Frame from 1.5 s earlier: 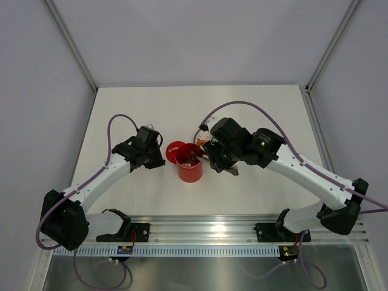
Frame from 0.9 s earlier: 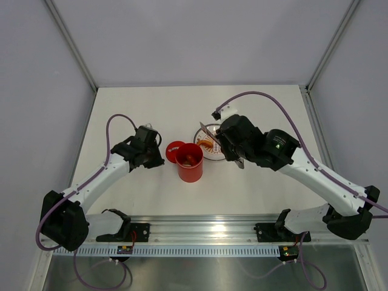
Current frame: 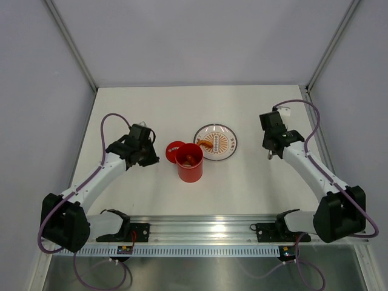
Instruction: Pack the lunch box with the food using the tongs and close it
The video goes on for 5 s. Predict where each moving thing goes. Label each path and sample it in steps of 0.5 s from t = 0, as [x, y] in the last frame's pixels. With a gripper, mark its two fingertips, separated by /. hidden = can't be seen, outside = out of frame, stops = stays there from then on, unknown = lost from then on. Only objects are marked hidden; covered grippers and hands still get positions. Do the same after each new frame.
metal tongs: [273, 137] [270, 129] [267, 121] [264, 115] stops
red cylindrical lunch box: [190, 163] [190, 163] [190, 163] [192, 163] [199, 164] stops
reddish-brown sausage: [191, 159] [191, 159] [191, 159] [193, 160] [201, 160] stops
robot's left gripper: [156, 161]/[158, 160] [156, 160]/[158, 159] [154, 157]/[162, 154] [167, 159]/[172, 157] [174, 153]/[181, 153] [171, 149]/[182, 147] [170, 151]/[182, 143] [174, 149]/[183, 143] [177, 149]/[180, 147] [172, 150]/[179, 146] [171, 148]/[177, 146]
robot's right gripper: [272, 143]/[274, 144] [269, 126]/[273, 127] [260, 118]/[278, 122] [263, 118]/[281, 125] [262, 123]/[281, 131] [261, 124]/[280, 132] [258, 124]/[276, 132] [258, 125]/[276, 132] [256, 126]/[275, 133] stops

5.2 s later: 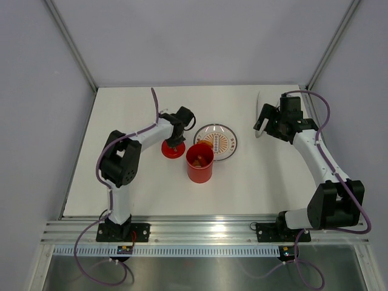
red lid with metal handle: [173, 148] [165, 140] [187, 146] [197, 154] stops
robot's left gripper: [173, 145]/[173, 145] [162, 135]/[162, 135] [189, 143]/[190, 143] [198, 151]/[198, 151] [200, 154]/[200, 154] [201, 154]/[201, 154] [200, 153]/[200, 154] [198, 152]/[202, 154] [196, 151]/[204, 154] [194, 148]/[199, 150] [184, 144]/[184, 144]
robot's right gripper: [255, 127]/[273, 134] [257, 128]/[276, 135] [258, 129]/[276, 137] [257, 129]/[276, 136] [257, 128]/[276, 136] [257, 129]/[276, 136] [257, 129]/[276, 136] [257, 129]/[276, 137] [257, 129]/[276, 137] [244, 124]/[260, 129] [225, 138]/[225, 138]

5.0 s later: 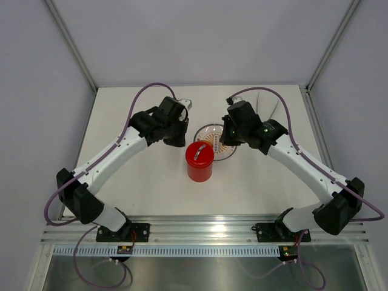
robot's left gripper: [185, 144]/[185, 144] [193, 145]/[193, 145] [198, 144]/[198, 144] [198, 145]/[198, 145] [199, 145]/[199, 145] [193, 143]/[193, 143] [190, 148]/[190, 148] [190, 143]/[190, 143] [194, 139]/[194, 139] [197, 143]/[197, 143] [195, 136]/[195, 136]
robot's right gripper: [221, 140]/[221, 140] [208, 140]/[208, 140] [205, 153]/[205, 153] [202, 145]/[202, 145] [204, 151]/[204, 151] [207, 137]/[207, 137] [208, 138]/[208, 138] [208, 139]/[208, 139] [209, 138]/[209, 138] [209, 142]/[209, 142] [207, 129]/[207, 129]

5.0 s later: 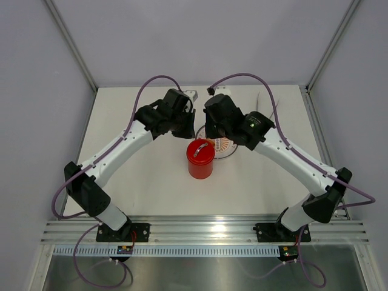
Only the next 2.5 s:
robot's left gripper: [195, 136]/[195, 136] [197, 143]/[197, 143] [196, 140]/[196, 140] [202, 141]/[202, 141] [193, 136]/[193, 136] [161, 129]/[183, 132]
robot's right gripper: [207, 129]/[207, 129] [207, 149]/[207, 149] [208, 132]/[208, 132] [206, 147]/[206, 147] [221, 131]/[223, 131] [245, 130]/[268, 135]

